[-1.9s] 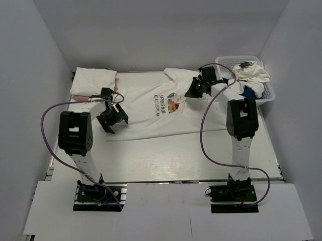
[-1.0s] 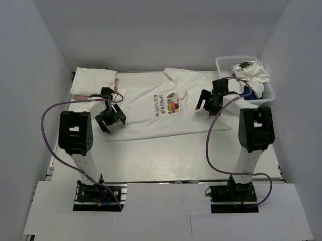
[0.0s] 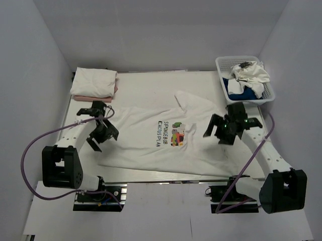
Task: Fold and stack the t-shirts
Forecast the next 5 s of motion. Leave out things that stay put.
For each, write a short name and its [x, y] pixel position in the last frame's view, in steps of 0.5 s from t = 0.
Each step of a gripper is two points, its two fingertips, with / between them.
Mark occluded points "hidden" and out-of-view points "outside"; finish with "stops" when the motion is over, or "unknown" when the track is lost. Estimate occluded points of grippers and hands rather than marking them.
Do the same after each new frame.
white t-shirt with cartoon print: [170, 138] [170, 138] [170, 138] [170, 138] [170, 138] [169, 139] [168, 144] [168, 149] stops
robot's left gripper: [101, 150]/[115, 140] [102, 114]/[116, 107] [106, 111]/[117, 106] [113, 114]/[113, 114] [113, 113]/[113, 113] [108, 107]/[108, 107] [102, 118]/[102, 118] [92, 144]/[104, 135] [98, 125]/[110, 114] [117, 141]/[130, 133] [112, 145]/[125, 137]
robot's right gripper: [204, 135]/[218, 142] [195, 87]/[209, 87] [178, 91]/[189, 86] [179, 96]/[190, 93] [184, 93]/[184, 93] [195, 98]/[195, 98] [201, 120]/[201, 120] [190, 154]/[203, 154] [191, 140]/[207, 139] [190, 147]/[205, 147] [212, 158]/[228, 165]

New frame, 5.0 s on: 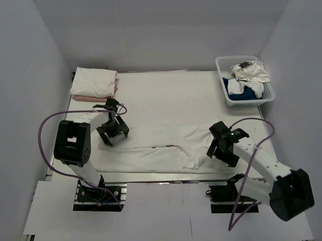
white t-shirt with cartoon print: [166, 149] [166, 149] [166, 149] [166, 149] [164, 148] [162, 148] [162, 149] [157, 143] [150, 133] [161, 130] [167, 127]
robot's left gripper: [112, 145]/[125, 137] [111, 146]/[125, 137] [111, 146]/[124, 137] [111, 147]/[124, 138] [109, 148]/[121, 138] [102, 145]/[115, 136] [110, 150]/[124, 141] [114, 159]/[129, 151] [137, 162]/[151, 152] [169, 153]/[182, 144] [163, 146]/[178, 139]
robot's right gripper: [212, 158]/[228, 165] [196, 135]/[212, 138] [193, 148]/[209, 149] [195, 151]/[211, 152] [215, 159]/[231, 167] [195, 145]/[212, 149] [191, 154]/[207, 157] [190, 136]/[204, 140] [167, 92]/[179, 95] [164, 82]/[174, 85] [174, 78]/[184, 81]

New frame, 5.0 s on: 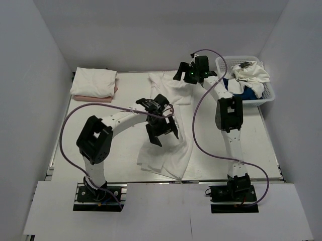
white t-shirt with cartoon print: [168, 127] [167, 127] [165, 130] [169, 125] [174, 118] stops
robot's left gripper: [163, 146]/[178, 139] [147, 157]/[163, 153] [147, 172]/[163, 168] [162, 170]/[178, 168] [152, 142]/[169, 140] [145, 123]/[161, 119] [161, 103]/[174, 98] [163, 105]/[175, 100] stops
robot's right gripper: [174, 78]/[184, 81] [172, 92]/[185, 92] [170, 104]/[183, 104] [165, 93]/[178, 94] [173, 85]/[185, 86] [183, 103]/[196, 102] [188, 129]/[202, 129] [185, 142]/[194, 142] [182, 134]/[190, 134] [188, 132]/[188, 132] [180, 137]/[180, 137]

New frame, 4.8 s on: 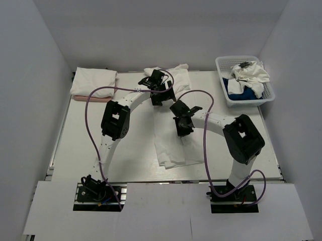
white t-shirt with cartoon print: [175, 117] [175, 117] [175, 117] [175, 117] [175, 117] [175, 117] [175, 117] [174, 113] [173, 106] [174, 102] [173, 100]
robot's left gripper: [163, 105]/[175, 101] [162, 105]/[175, 101] [160, 104]/[173, 100] [147, 137]/[162, 134] [155, 168]/[172, 170] [157, 163]/[167, 165] [163, 163]/[163, 163] [161, 163]/[161, 163] [162, 125]/[162, 125] [162, 105]/[162, 105] [160, 98]/[160, 98]
robot's right gripper: [182, 135]/[182, 135] [170, 136]/[182, 133] [170, 133]/[184, 129] [193, 152]/[208, 154] [194, 157]/[209, 161] [195, 160]/[208, 163] [197, 162]/[197, 162] [197, 163]/[197, 163] [192, 124]/[192, 124] [190, 103]/[190, 103] [190, 98]/[190, 98]

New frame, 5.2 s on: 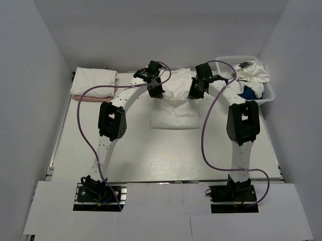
white t-shirt with cartoon print: [173, 99] [172, 98] [172, 98] [172, 98] [172, 102] [171, 116] [171, 120] [170, 114] [170, 111] [171, 109] [175, 106]
robot's left gripper: [161, 97]/[161, 97] [150, 89]/[163, 84] [139, 118]/[153, 114] [145, 125]/[154, 122] [152, 127]/[152, 127] [148, 135]/[148, 135] [145, 124]/[145, 124] [146, 96]/[146, 96] [146, 92]/[146, 92] [142, 91]/[155, 87] [141, 95]/[154, 92]
robot's right gripper: [189, 97]/[189, 97] [180, 85]/[192, 90] [188, 113]/[201, 117] [186, 122]/[198, 126] [192, 125]/[192, 125] [198, 141]/[198, 141] [198, 125]/[198, 125] [192, 97]/[192, 97] [188, 94]/[188, 94] [188, 92]/[188, 92] [190, 86]/[190, 86]

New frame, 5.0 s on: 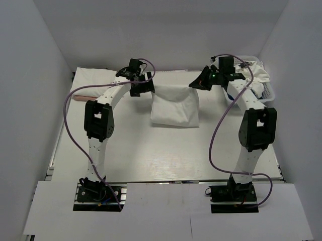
white t-shirt with cartoon print: [175, 106] [176, 107] [176, 107] [176, 107] [173, 107] [153, 96] [122, 80] [109, 65] [105, 62] [103, 65] [103, 69]
robot's left gripper: [141, 95]/[154, 92] [144, 95]/[157, 92] [149, 103]/[162, 101] [153, 111]/[163, 109] [160, 108]/[160, 108] [136, 85]/[137, 85] [109, 70]/[110, 70] [100, 51]/[101, 52] [87, 53]/[88, 53] [93, 53]/[93, 53] [95, 55]/[96, 55]
robot's right gripper: [190, 86]/[190, 86] [189, 84]/[197, 91] [193, 74]/[204, 79] [197, 88]/[209, 92] [203, 89]/[216, 92] [213, 88]/[228, 91] [212, 88]/[227, 91] [208, 86]/[223, 90] [214, 86]/[230, 90] [214, 85]/[230, 89] [216, 89]/[232, 93]

